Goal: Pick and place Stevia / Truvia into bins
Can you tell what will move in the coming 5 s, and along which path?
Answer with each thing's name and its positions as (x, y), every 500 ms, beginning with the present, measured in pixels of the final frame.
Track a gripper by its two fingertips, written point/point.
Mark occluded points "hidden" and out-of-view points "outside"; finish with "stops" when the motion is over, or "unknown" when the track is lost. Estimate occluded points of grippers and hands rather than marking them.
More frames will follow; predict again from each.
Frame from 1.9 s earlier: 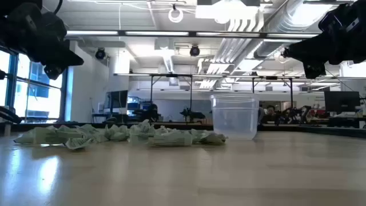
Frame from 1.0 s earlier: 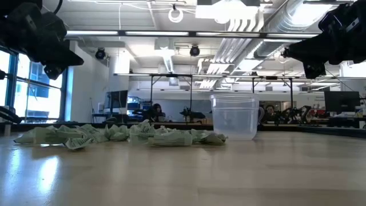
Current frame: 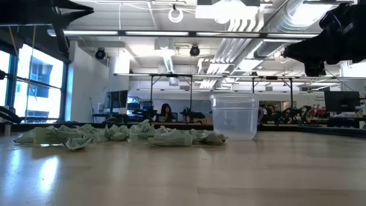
clear plastic container: (235, 117) (235, 117) (235, 117) (235, 117) (235, 117) (235, 117) (235, 117) (235, 117) (231, 116) (222, 116) (190, 116)
robot's left gripper: (96, 13)/(95, 9) (121, 33)/(121, 29) (161, 68)/(161, 65) (132, 95)/(134, 93) (142, 90)/(143, 88) (137, 95)/(139, 93) (128, 94)/(128, 92) (124, 95)/(124, 94) (122, 95)/(122, 94) (116, 97)/(117, 96) (114, 95)/(116, 94)
robot's right gripper: (286, 50)/(284, 53) (280, 28)/(280, 33) (244, 55)/(245, 60) (266, 103)/(269, 104) (260, 87)/(262, 89) (255, 81)/(261, 86) (256, 75)/(253, 77) (261, 86)/(262, 89) (244, 101)/(247, 104) (219, 110)/(219, 110) (188, 107)/(189, 108)

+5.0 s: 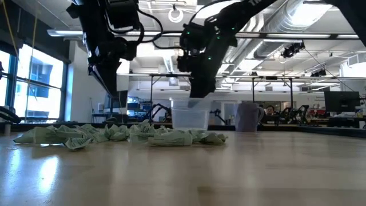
clear plastic container: (190, 116) (186, 116) (184, 116) (184, 116) (184, 116) (184, 115) (179, 115) (169, 115) stops
robot's left gripper: (114, 95)/(116, 94) (113, 90)/(115, 89) (116, 94)/(117, 93) (125, 92)/(127, 90) (125, 93)/(127, 92) (124, 93)/(126, 92) (123, 94)/(125, 92) (124, 93)/(126, 92) stops
robot's right gripper: (188, 107)/(189, 108) (182, 106)/(184, 107) (190, 90)/(193, 91) (169, 102)/(176, 106) (170, 121)/(178, 123) (169, 129)/(174, 130) (175, 129)/(175, 129) (166, 95)/(166, 95) (168, 83)/(168, 83) (178, 81)/(178, 81) (185, 120)/(182, 117)

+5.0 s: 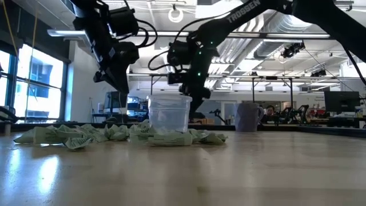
robot's left gripper: (126, 94)/(128, 93) (130, 93)/(132, 91) (130, 93)/(132, 91) (132, 92)/(134, 89) (153, 74)/(156, 70) (155, 68)/(158, 63) (151, 60)/(155, 55) (151, 60)/(155, 55) (149, 63)/(153, 58) (157, 64)/(160, 59) (164, 59)/(168, 54)
robot's right gripper: (185, 120)/(182, 117) (183, 129)/(181, 126) (199, 124)/(197, 122) (193, 98)/(191, 97) (203, 119)/(199, 118) (181, 114)/(176, 111) (181, 128)/(177, 124) (195, 131)/(190, 126) (188, 119)/(187, 116) (191, 114)/(191, 115) (189, 119)/(189, 119)

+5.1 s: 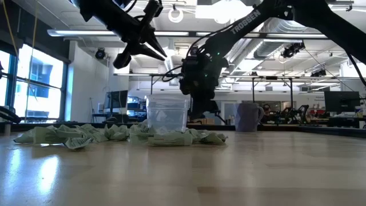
clear plastic container: (168, 115) (168, 115) (168, 115) (168, 115) (163, 115) (161, 115) (161, 115) (161, 115) (166, 115) (182, 116) (192, 116)
robot's left gripper: (164, 60)/(167, 55) (165, 84)/(170, 77) (179, 114)/(191, 107) (178, 129)/(188, 126) (182, 135)/(188, 135) (195, 129)/(196, 129) (236, 71)/(237, 69) (169, 78)/(170, 78) (152, 107)/(153, 107) (178, 108)/(179, 107) (196, 102)/(198, 100)
robot's right gripper: (193, 118)/(193, 118) (223, 94)/(223, 95) (229, 74)/(233, 76) (228, 71)/(236, 73) (229, 71)/(236, 73) (230, 72)/(236, 73) (245, 38)/(249, 40) (254, 20)/(257, 24) (257, 44)/(257, 47) (274, 59)/(277, 62) (282, 56)/(284, 59)

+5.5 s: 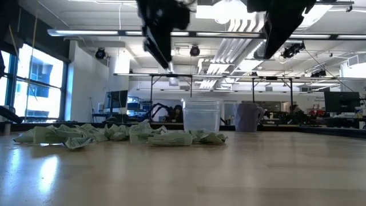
green sweetener packet: (216, 137) (216, 137) (212, 136) (212, 135) (216, 135) (217, 91) (206, 97) (202, 129) stops
robot's left gripper: (165, 67)/(168, 60) (112, 69)/(117, 64) (93, 68)/(94, 62) (90, 65)/(91, 59) (89, 66)/(90, 60) (85, 71)/(86, 66) (87, 83)/(90, 80) (87, 98)/(99, 95) (95, 127)/(113, 125) (86, 129)/(101, 130) (83, 122)/(99, 124)
robot's right gripper: (267, 59)/(265, 62) (228, 96)/(230, 105) (196, 134)/(206, 135) (212, 128)/(222, 131) (209, 147)/(217, 148) (207, 78)/(208, 78) (201, 91)/(206, 93) (222, 81)/(237, 83) (224, 79)/(238, 77) (231, 81)/(242, 77) (226, 82)/(237, 79)

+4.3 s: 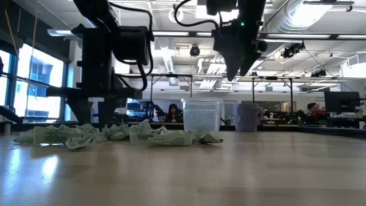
green sweetener packet: (90, 132) (90, 132) (86, 131) (132, 111) (197, 94) (201, 125) stops
green sweetener packet: (27, 137) (27, 137) (27, 137) (27, 137) (27, 137) (27, 137) (27, 137) (76, 111) (181, 72) (206, 122) (206, 122)
robot's left gripper: (82, 137)/(99, 138) (89, 117)/(104, 118) (75, 138)/(90, 139) (133, 113)/(135, 113) (207, 92)/(211, 89) (106, 62)/(115, 62) (16, 111)/(50, 109) (74, 136)/(77, 136) (188, 70)/(190, 68) (154, 83)/(162, 78) (127, 104)/(134, 105)
robot's right gripper: (231, 81)/(242, 77) (228, 81)/(239, 78) (227, 83)/(238, 80) (240, 72)/(249, 67) (264, 42)/(277, 40) (258, 47)/(271, 43) (250, 68)/(260, 64) (252, 68)/(263, 65) (268, 62)/(280, 58) (271, 70)/(283, 66) (255, 78)/(266, 78)

